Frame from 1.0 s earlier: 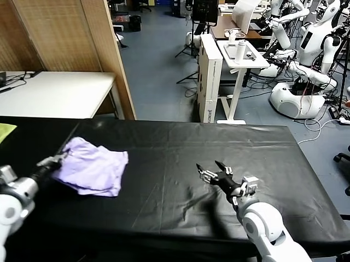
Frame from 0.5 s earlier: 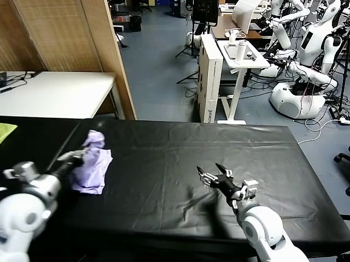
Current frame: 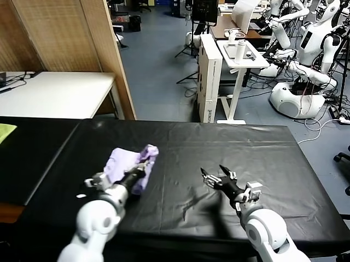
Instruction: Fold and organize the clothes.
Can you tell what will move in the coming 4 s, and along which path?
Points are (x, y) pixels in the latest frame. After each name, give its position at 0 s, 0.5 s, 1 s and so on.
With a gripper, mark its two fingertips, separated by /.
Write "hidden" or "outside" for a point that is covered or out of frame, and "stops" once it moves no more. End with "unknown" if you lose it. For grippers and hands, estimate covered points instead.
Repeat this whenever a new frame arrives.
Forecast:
lavender patterned shirt: (130, 169) (138, 174) (140, 174) (148, 174) (159, 174) (167, 174) stops
robot's left gripper: (141, 154)/(143, 154) (158, 159)/(173, 157) (135, 152)/(154, 150) (125, 150)/(144, 149) (117, 150)/(137, 149) (114, 154)/(133, 152) (108, 158)/(127, 156) (100, 154)/(121, 153) (94, 165)/(116, 165)
robot's right gripper: (221, 164)/(201, 166) (210, 167)/(192, 167) (182, 170)/(164, 170) (172, 175)/(166, 175) (190, 171)/(188, 171) (210, 161)/(192, 166) (213, 156)/(195, 163) (224, 141)/(203, 147) (249, 166)/(225, 171)

